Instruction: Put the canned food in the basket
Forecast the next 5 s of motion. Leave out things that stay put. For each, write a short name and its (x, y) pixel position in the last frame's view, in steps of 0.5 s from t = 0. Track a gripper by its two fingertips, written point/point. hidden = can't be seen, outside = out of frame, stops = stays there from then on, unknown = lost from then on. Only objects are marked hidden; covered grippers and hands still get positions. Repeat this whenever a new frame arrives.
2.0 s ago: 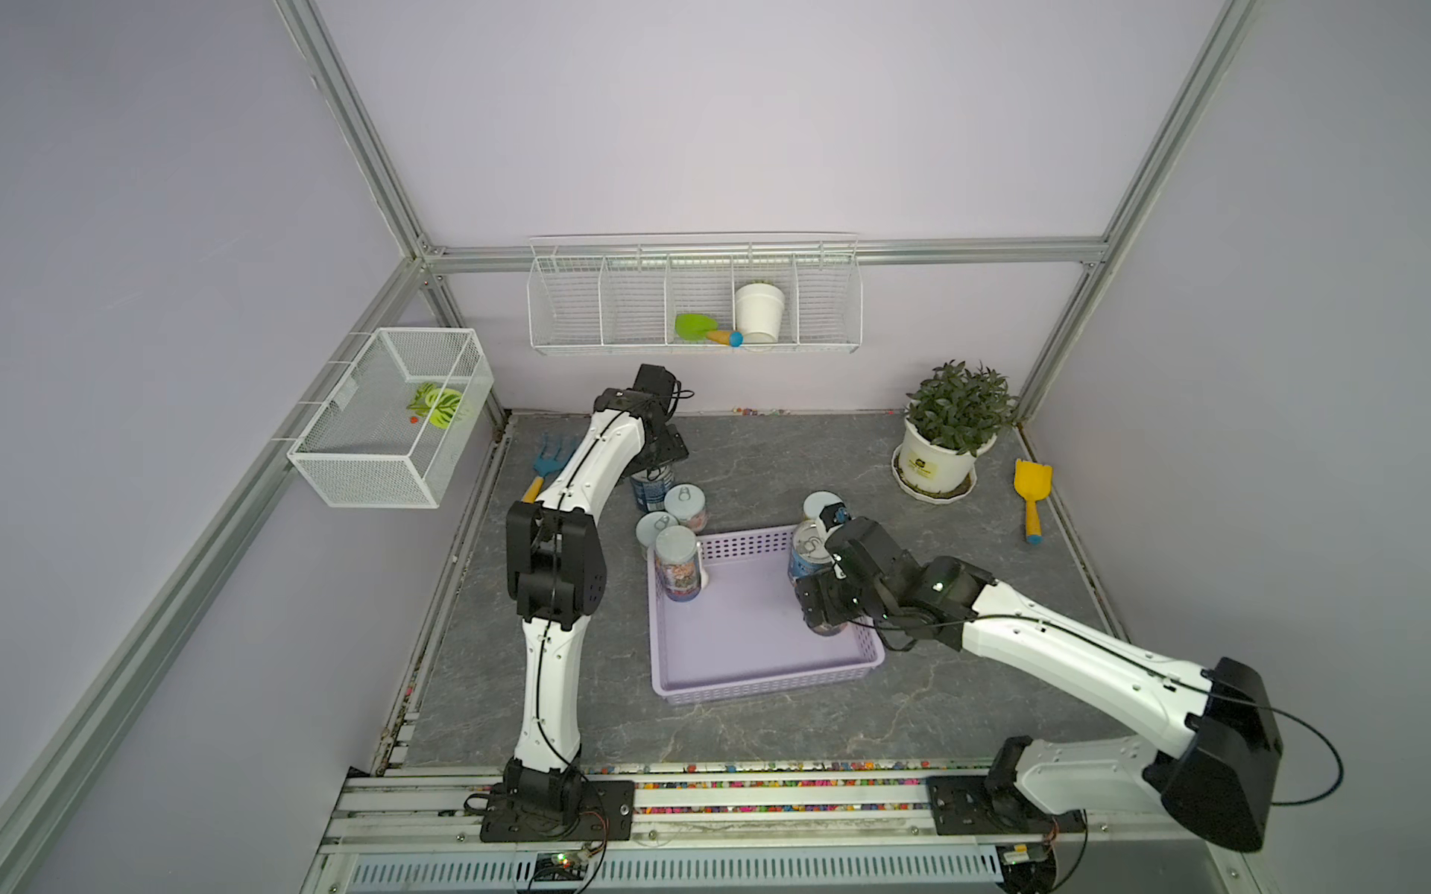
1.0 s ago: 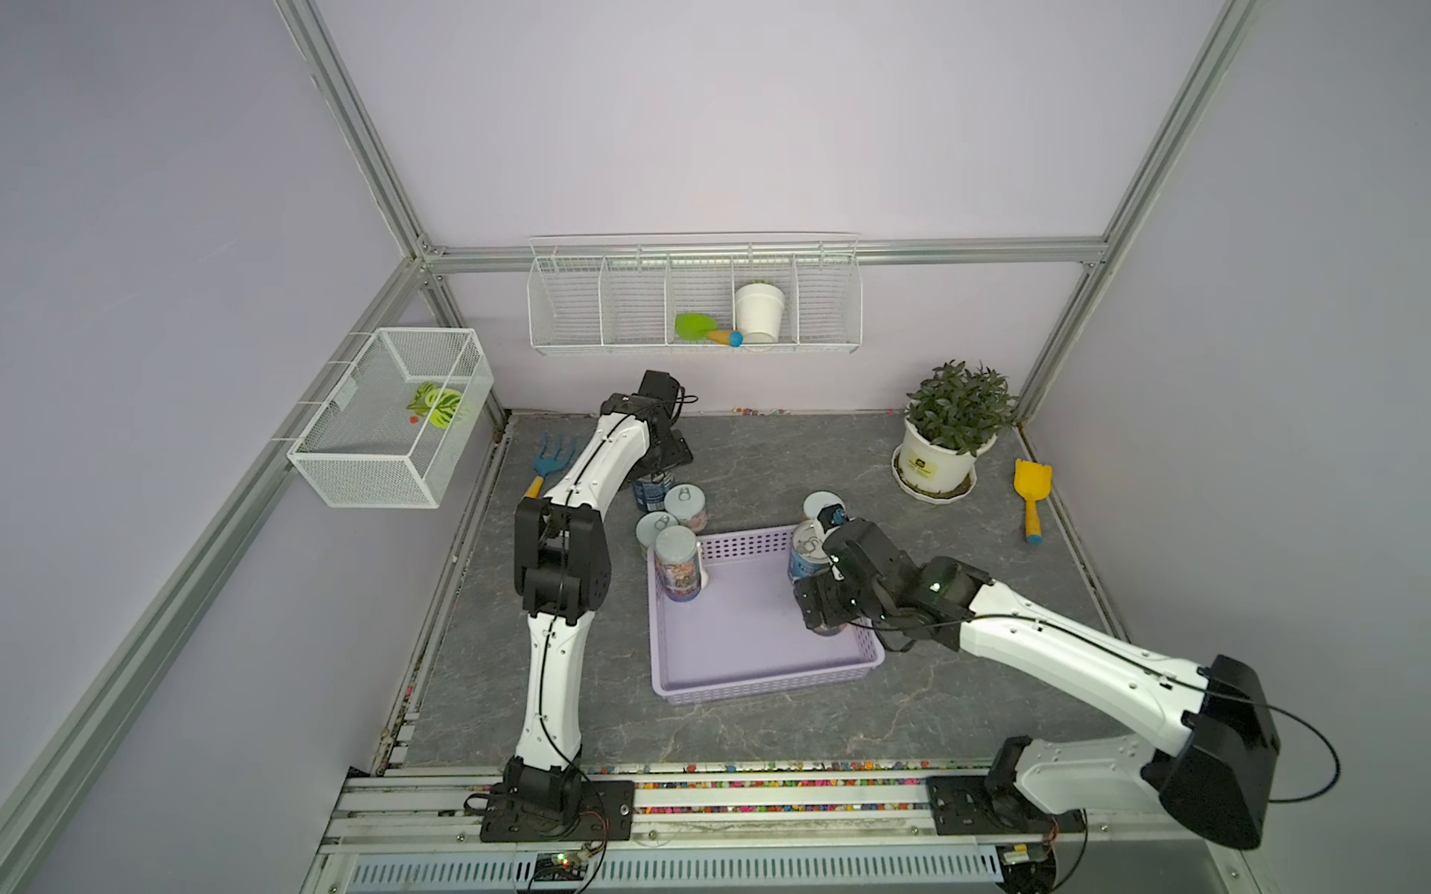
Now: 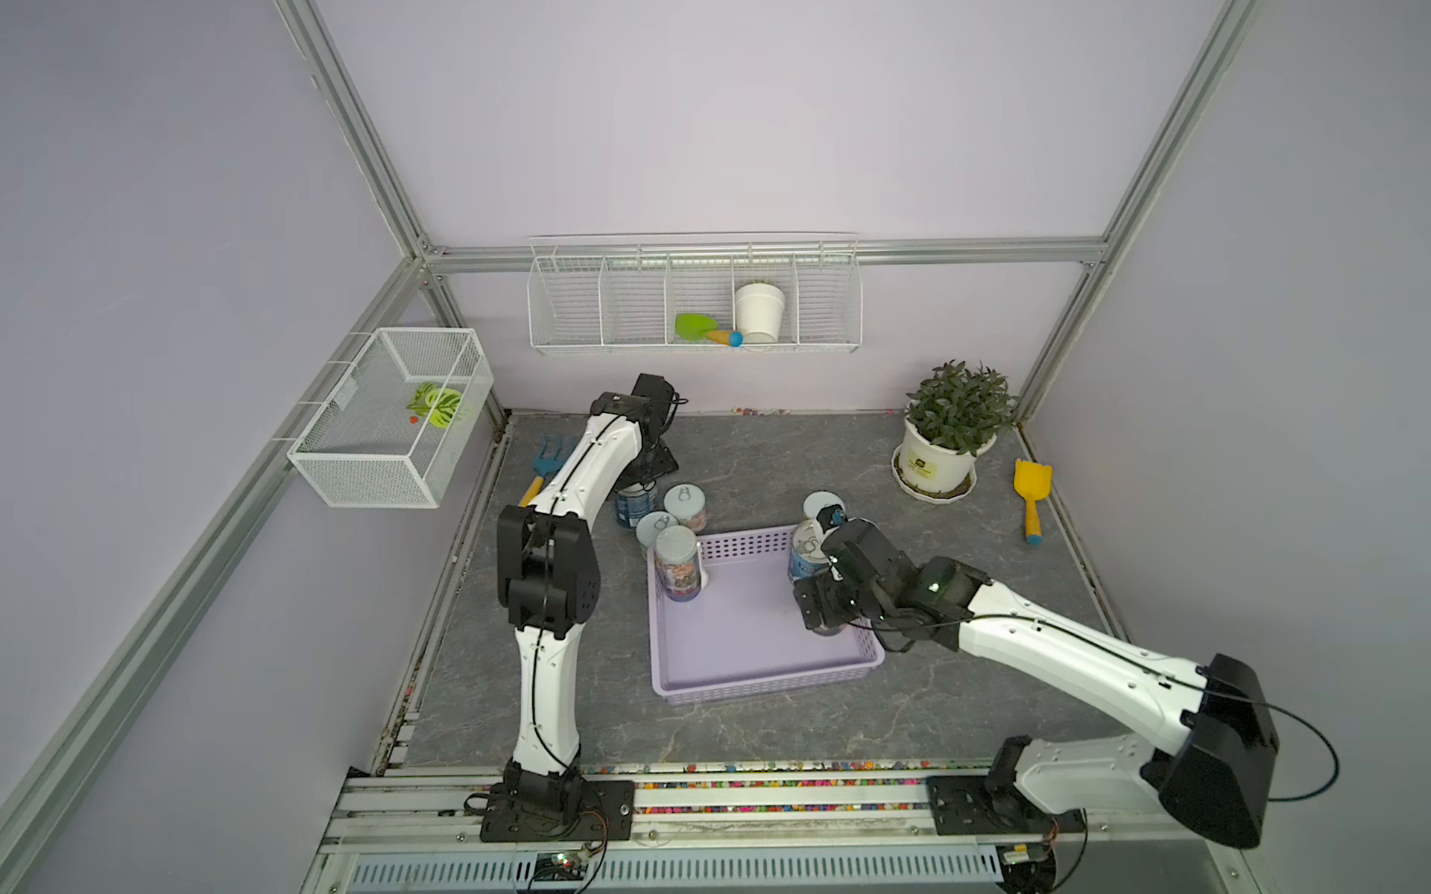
dark blue labelled tin can: (635, 501) (637, 514) (675, 579) (697, 602) (694, 605) (686, 611) (669, 598) stops
purple plastic basket: (762, 612) (762, 612) (762, 612) (762, 612) (762, 612) (757, 612) (733, 607) stops
tall can with pale lid: (677, 563) (677, 563) hidden hidden hidden hidden hidden hidden (660, 539) stops
dark can with bronze lid: (827, 601) (827, 601) (827, 601) (827, 601) (827, 601) (824, 602) (804, 607) stops
robot's left gripper: (614, 492)/(658, 473) (592, 490)/(648, 464) (630, 562)/(692, 547) (661, 587)/(719, 574) (662, 589)/(717, 579) (654, 598)/(707, 585) (633, 585)/(686, 568) (625, 576)/(682, 558) (587, 580)/(646, 553) (571, 616)/(620, 578) (596, 626)/(642, 588)
robot's right gripper: (794, 592)/(848, 575) (796, 590)/(850, 573) (824, 581)/(880, 567) (852, 568)/(911, 563) (864, 559)/(924, 561) (883, 549)/(943, 559) (851, 524)/(906, 534) (830, 527)/(882, 533) (837, 528)/(888, 535) (839, 532)/(878, 536) (850, 539)/(892, 543)

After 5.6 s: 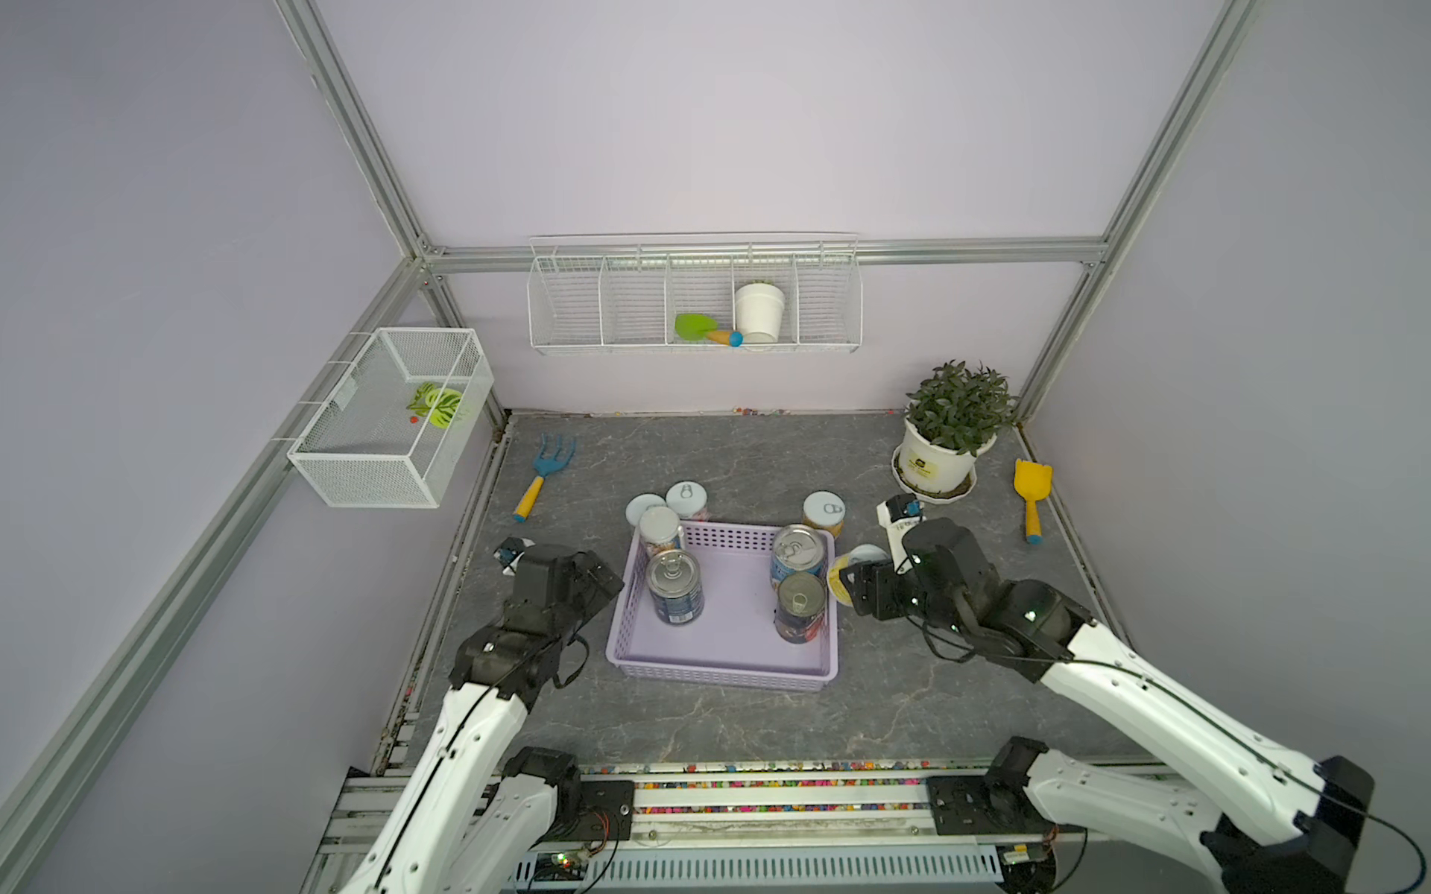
small yellow can: (856, 577) (795, 622) (788, 641) (800, 647) stops
robot's left gripper: (561, 610)/(607, 567) (535, 612)/(582, 566) (534, 614)/(581, 567) (534, 614)/(581, 567) (535, 614)/(581, 568) (537, 615)/(584, 568) (567, 566)/(612, 522) (602, 509)/(643, 468) (619, 519)/(658, 482) (622, 525)/(659, 492) (598, 540)/(632, 505)
robot's right gripper: (843, 573)/(886, 567) (766, 645)/(803, 617) (766, 652)/(804, 627) (784, 654)/(824, 632) (789, 647)/(830, 627) (782, 646)/(830, 623) (790, 637)/(843, 616) (803, 637)/(858, 618) stops

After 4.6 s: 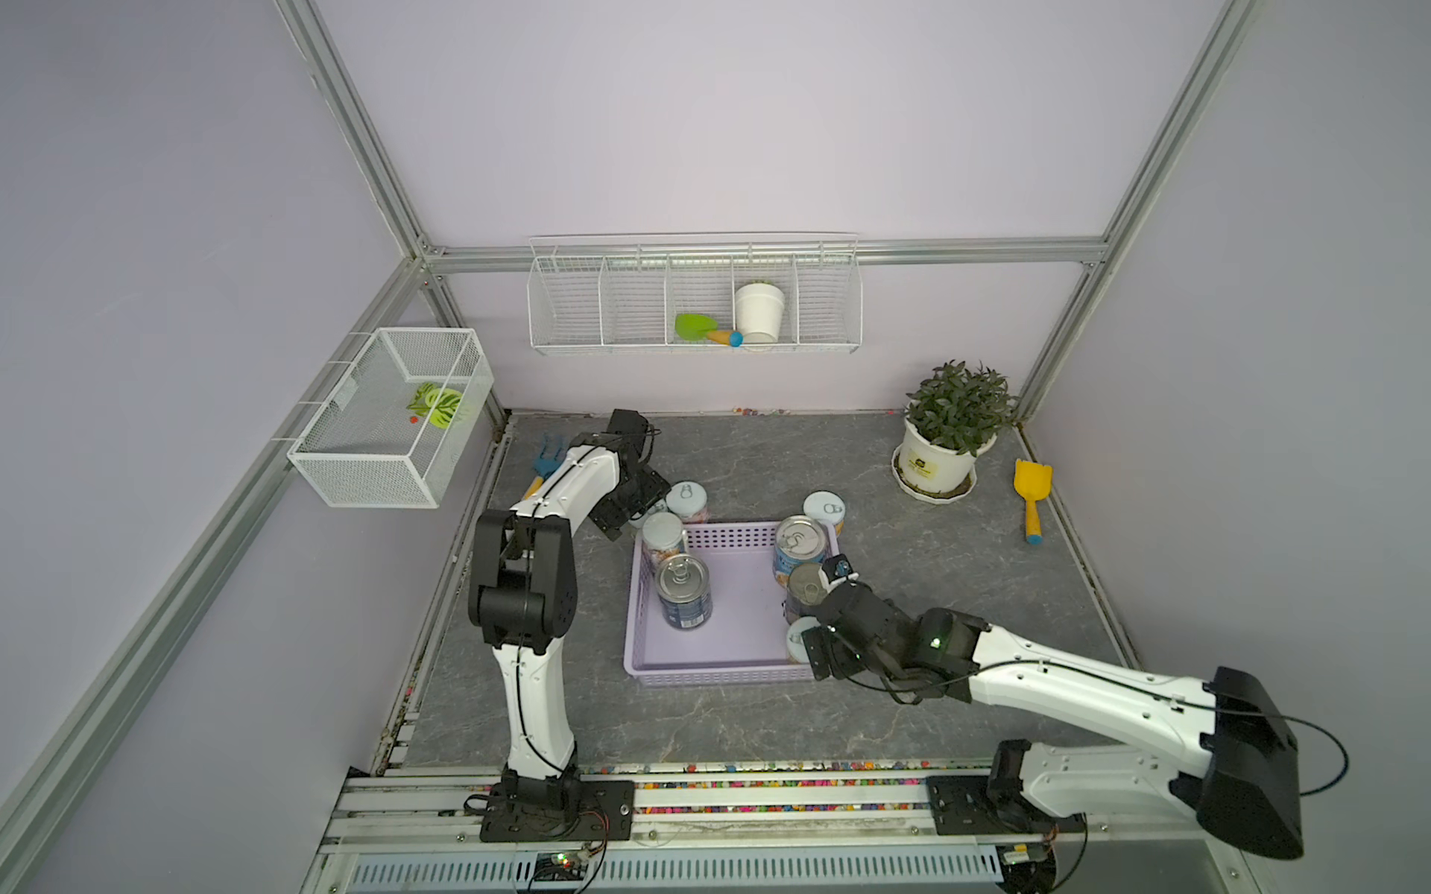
small green can: (646, 516) (640, 512) (637, 511) (634, 510) (633, 510) (633, 510) (631, 511) (622, 517) stops
robot's left gripper: (621, 533)/(658, 500) (590, 541)/(624, 506) (583, 545)/(617, 510) (576, 545)/(611, 509) (575, 541)/(613, 503) (614, 503)/(655, 470) (616, 510)/(656, 479) (597, 519)/(638, 485) (594, 526)/(635, 491) stops
robot's right gripper: (804, 639)/(858, 619) (802, 641)/(856, 622) (789, 654)/(840, 628) (753, 679)/(795, 648) (842, 626)/(883, 617) (846, 632)/(880, 625) (842, 633)/(877, 625) stops

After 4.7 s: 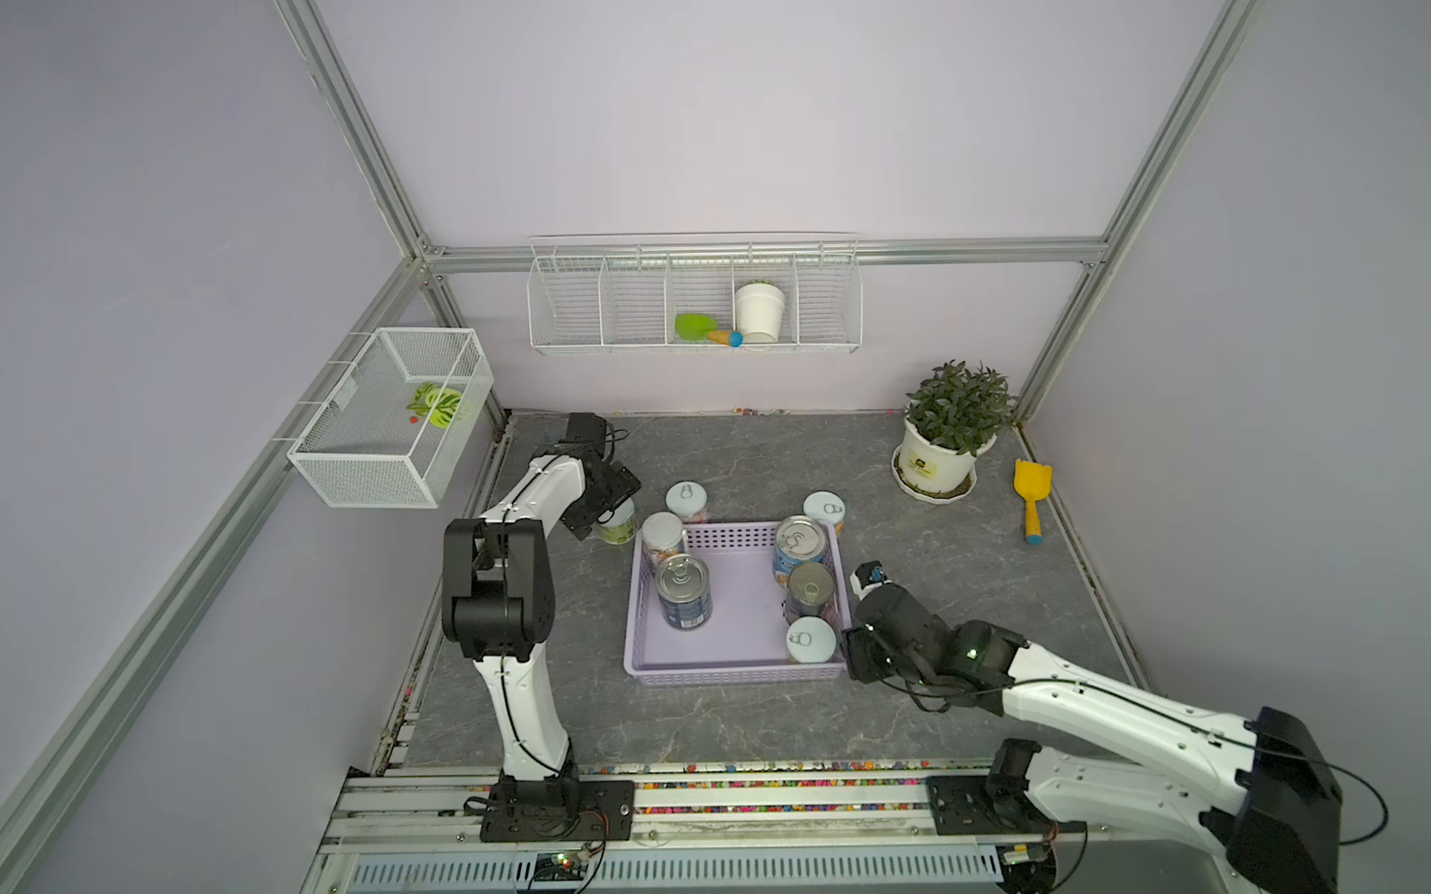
small green can: (615, 521) (615, 521) (611, 525) (606, 529) (606, 523) (637, 574) (664, 633) (674, 633) (671, 642) stops
robot's left gripper: (592, 528)/(630, 494) (594, 532)/(633, 498) (596, 535)/(629, 506) (579, 526)/(616, 495) (574, 526)/(613, 494) (595, 573)/(643, 548) (627, 626)/(675, 607) (645, 630)/(692, 613) (638, 636)/(684, 621) (640, 639)/(689, 623) (639, 633)/(695, 615)
robot's right gripper: (836, 641)/(870, 632) (835, 642)/(869, 634) (834, 644)/(868, 635) (834, 644)/(868, 635) (833, 641)/(867, 632) (834, 641)/(867, 632) (835, 641)/(868, 632) (837, 642)/(870, 633) (844, 636)/(879, 627) (841, 519)/(898, 525) (811, 487)/(863, 495)

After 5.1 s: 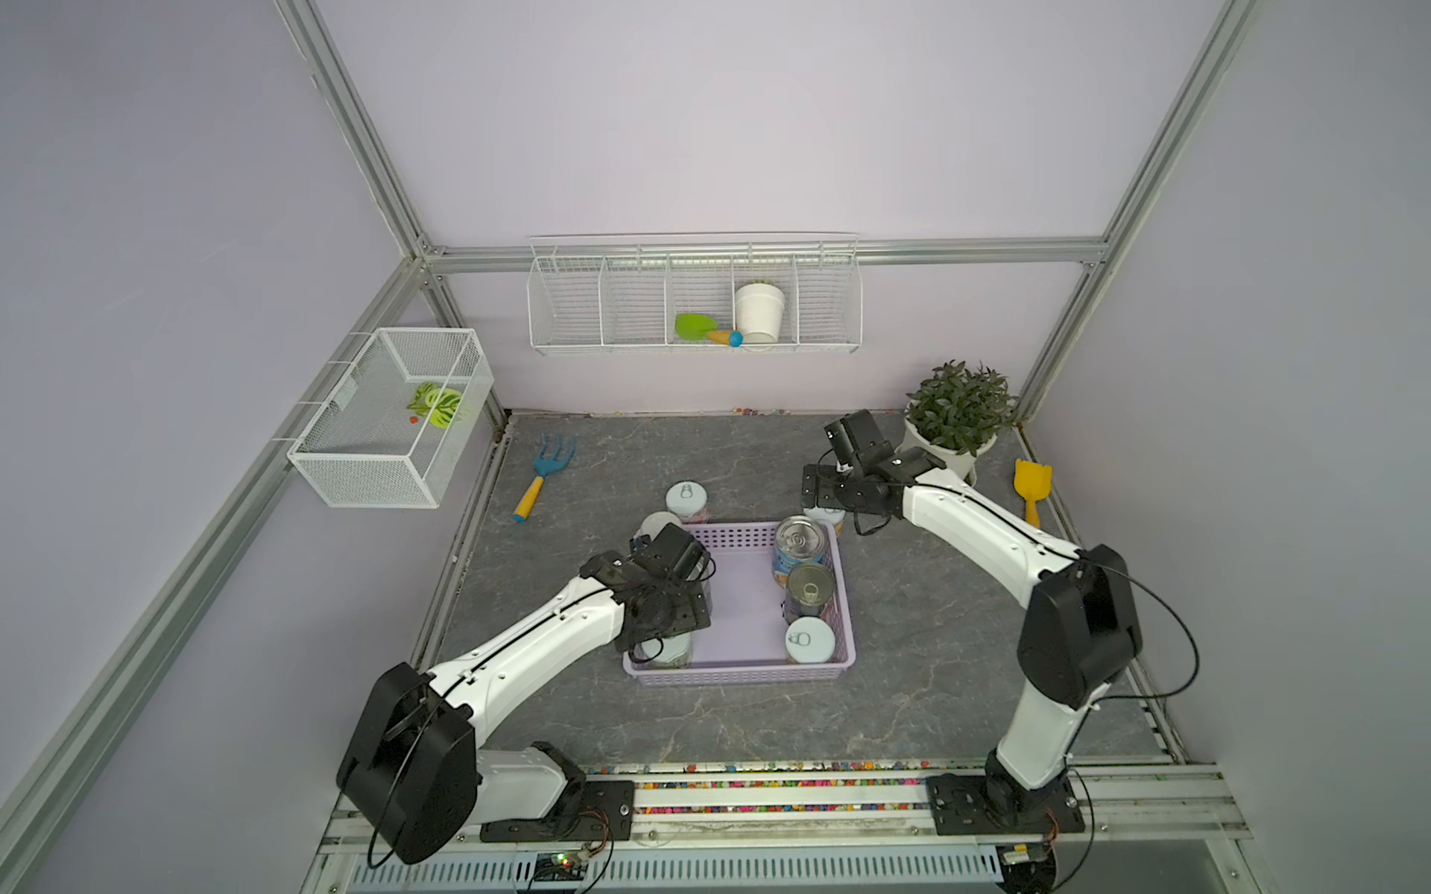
robot's left gripper: (639, 632)/(695, 615) (625, 603)/(687, 582) (620, 600)/(681, 578) (616, 599)/(677, 576) (615, 599)/(676, 576) (613, 598)/(674, 574) (613, 595)/(674, 572) (615, 594)/(674, 570) (617, 593)/(676, 569) (615, 591)/(674, 567) (610, 578)/(669, 552)
robot's right gripper: (806, 486)/(857, 493) (796, 494)/(845, 496) (807, 499)/(847, 501) (815, 496)/(844, 499) (849, 495)/(879, 500) (842, 493)/(878, 499) (801, 469)/(845, 475) (801, 483)/(846, 485) (807, 483)/(855, 485) (809, 496)/(849, 497) (819, 496)/(856, 498)

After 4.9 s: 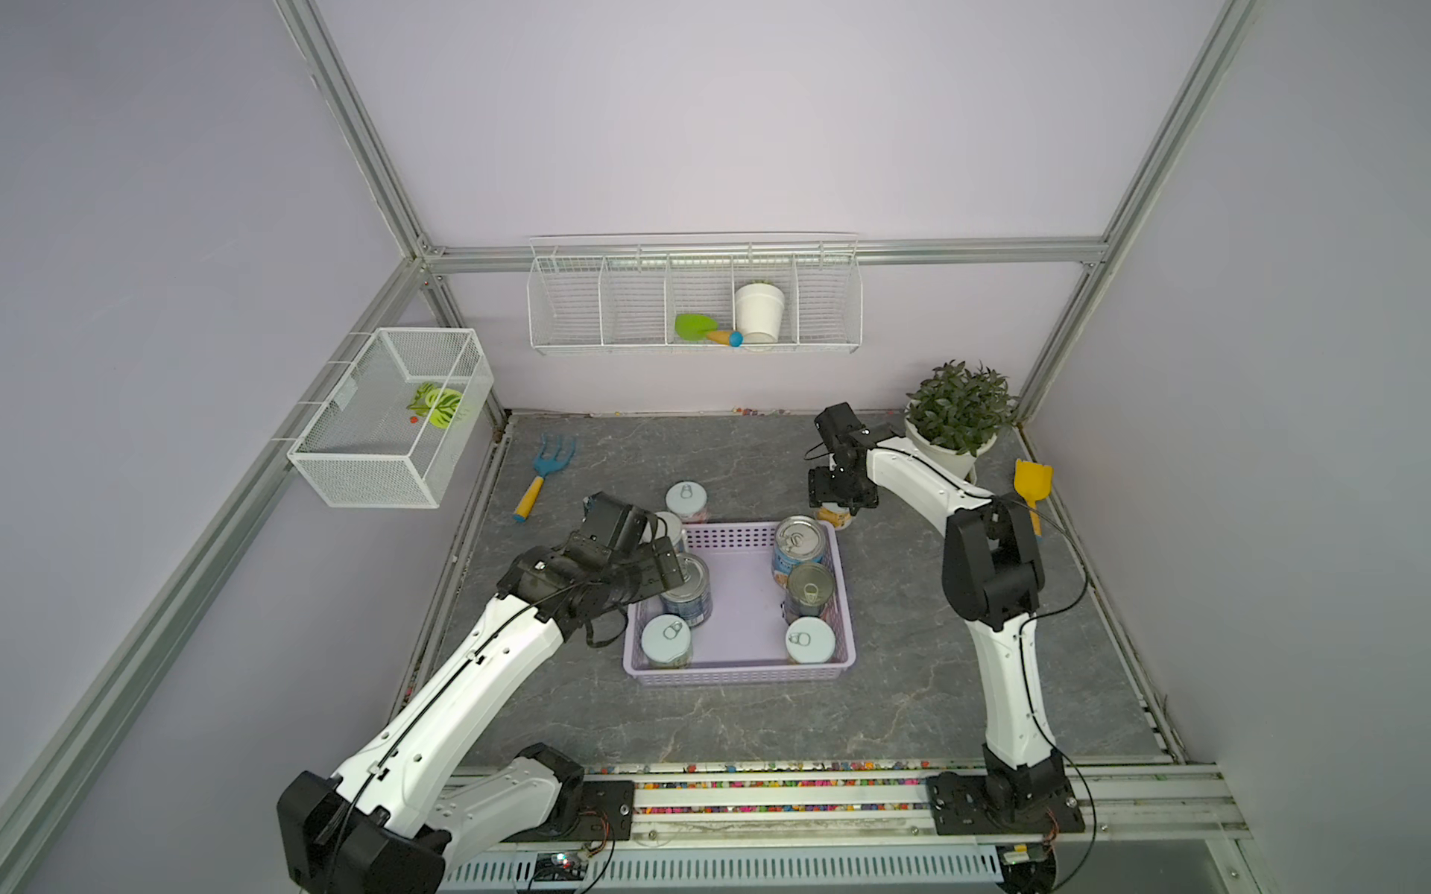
small orange can: (836, 505) (859, 474) (811, 523) (782, 582) (754, 641) stops
robot's left gripper: (614, 588)/(673, 564) (598, 501)/(656, 471) (609, 448)/(662, 423) (612, 469)/(663, 448) (604, 459)/(657, 439) (605, 460)/(657, 441) (606, 462)/(658, 442) (615, 464)/(666, 444) (655, 484)/(705, 475) (662, 484)/(712, 479) (663, 486)/(713, 486)
robot's right gripper: (816, 495)/(853, 497) (843, 461)/(886, 465) (771, 561)/(816, 540) (729, 632)/(768, 604) (730, 653)/(768, 627) (736, 648)/(774, 624) (734, 646)/(780, 619) (743, 624)/(793, 595) (827, 590)/(880, 575) (815, 598)/(867, 581) (812, 599)/(865, 582)

